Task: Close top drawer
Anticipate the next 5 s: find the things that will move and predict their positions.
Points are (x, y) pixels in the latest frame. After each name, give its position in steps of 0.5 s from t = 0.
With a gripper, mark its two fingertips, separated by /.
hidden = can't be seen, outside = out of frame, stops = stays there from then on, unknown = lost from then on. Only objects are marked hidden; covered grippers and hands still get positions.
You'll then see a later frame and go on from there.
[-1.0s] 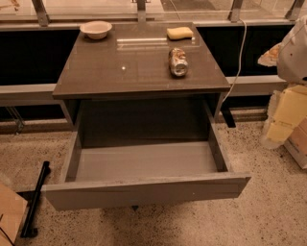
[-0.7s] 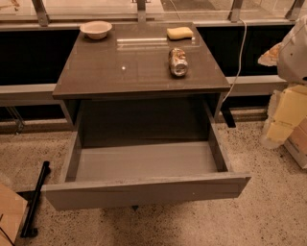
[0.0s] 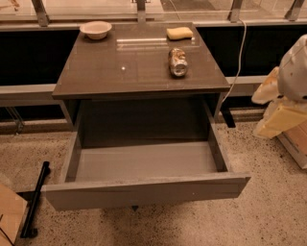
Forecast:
gray top drawer: (145, 150) (145, 150) (145, 150) (145, 150) (145, 150) (145, 150) (145, 146) (145, 138) (144, 126) (144, 126) (143, 120)
robot gripper with yellow fingers: (254, 100)/(258, 135) (254, 129)/(255, 139) (253, 129)/(255, 138) (246, 153)/(248, 161) (239, 177)/(242, 185) (231, 196)/(234, 202) (223, 196)/(225, 202) (216, 189)/(219, 196) (209, 175)/(211, 182) (201, 163)/(203, 168) (194, 150)/(195, 155)

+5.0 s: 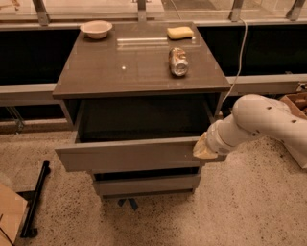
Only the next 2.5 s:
gray top drawer: (143, 120) (143, 114) (142, 109) (142, 101) stops
robot gripper with yellow fingers: (194, 150)/(195, 155) (190, 140)/(191, 145) (188, 132)/(189, 136) (187, 126)/(188, 130) (187, 123)/(187, 136) (186, 120)/(186, 141)

